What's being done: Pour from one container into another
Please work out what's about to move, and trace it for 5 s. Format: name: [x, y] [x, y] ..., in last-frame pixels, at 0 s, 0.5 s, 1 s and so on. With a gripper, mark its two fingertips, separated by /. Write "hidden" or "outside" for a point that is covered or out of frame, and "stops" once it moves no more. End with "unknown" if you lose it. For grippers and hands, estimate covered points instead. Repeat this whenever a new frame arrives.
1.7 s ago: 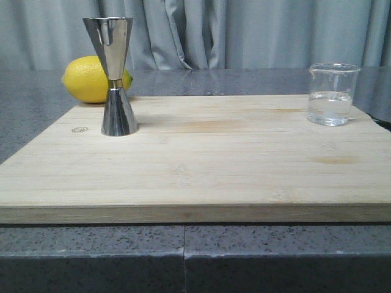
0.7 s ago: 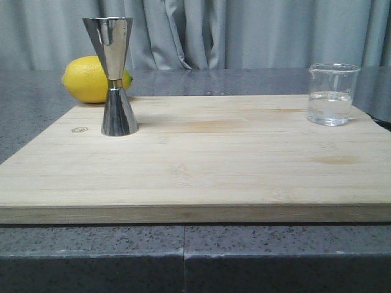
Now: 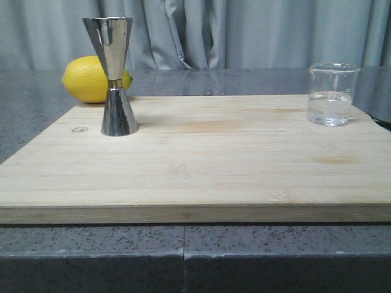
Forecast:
robot's left gripper: outside outside outside outside outside outside/[6, 14] outside/[21, 43] outside/[14, 23] [22, 67]/[59, 71] [60, 88]/[81, 89] [97, 70]/[111, 70]

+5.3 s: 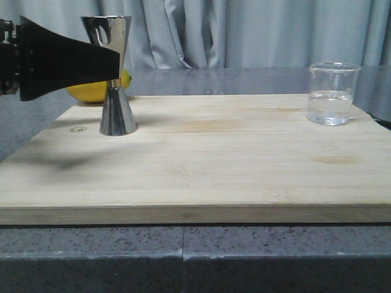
steel jigger: [113, 74] [113, 74] [113, 74] [113, 74] [113, 74] [113, 73] [112, 72] [112, 71] [119, 65] [134, 54] [148, 42]
robot's left gripper: [101, 60]/[114, 62] [114, 93]/[128, 95] [129, 94]/[139, 96] [128, 92]/[139, 92] [130, 92]/[137, 92] [131, 92]/[136, 92] [132, 88]/[135, 88] [133, 87]/[135, 87] [145, 83]/[147, 84] [165, 71]/[167, 72] [163, 58]/[166, 58]
robot's right gripper: outside outside outside outside outside outside outside outside outside outside [383, 63]/outside

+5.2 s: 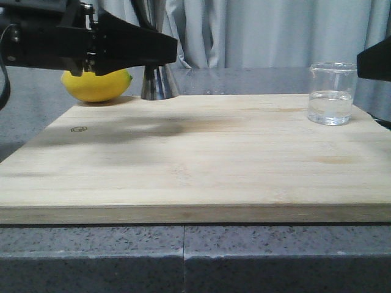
steel jigger: [154, 37] [164, 30] [164, 34] [163, 36] [163, 37] [163, 37] stops
robot's left gripper: [176, 49]/[178, 49] [184, 40]/[187, 40] [185, 45]/[187, 45] stops
robot's right gripper: [376, 61]/outside [349, 77]/outside [320, 92]/[374, 85] [306, 106]/[358, 99] [304, 105]/[355, 98] [304, 105]/[355, 98] [308, 96]/[360, 88] [312, 93]/[358, 86] [316, 97]/[354, 91] [311, 91]/[348, 86] [311, 93]/[348, 87]

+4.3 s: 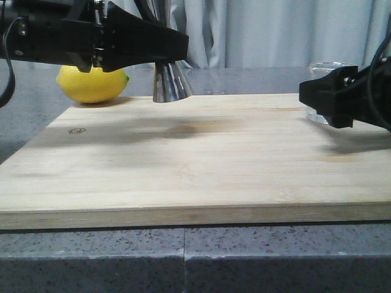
steel jigger: [163, 40] [163, 40] [163, 41] [162, 41] [162, 41] [162, 41] [162, 45] [162, 55] [161, 60] stops
small glass beaker: [331, 93] [331, 93] [331, 93] [331, 93] [330, 93] [321, 56] [297, 9] hidden hidden hidden hidden
robot's left gripper: [185, 47]/[187, 47] [185, 47]/[187, 47] [185, 47]/[187, 48] [185, 47]/[187, 48] [185, 47]/[187, 48] [185, 48]/[187, 48] [185, 52]/[186, 52] [184, 64]/[185, 64] [183, 72]/[184, 72] stops
robot's right gripper: [312, 91]/[350, 85] [311, 93]/[348, 87] [315, 92]/[343, 88] [316, 92]/[343, 88] [316, 92]/[342, 87] [308, 56]/[334, 50] outside outside outside outside outside

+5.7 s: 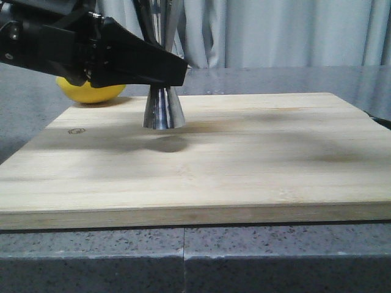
steel jigger: [161, 62] [160, 63] [160, 66] [160, 66] [163, 68] [167, 69] stops
robot's left gripper: [184, 74]/[184, 74] [183, 75]/[183, 76] [183, 78]/[183, 78] [183, 78]/[183, 79] [190, 80]/[190, 81] stops

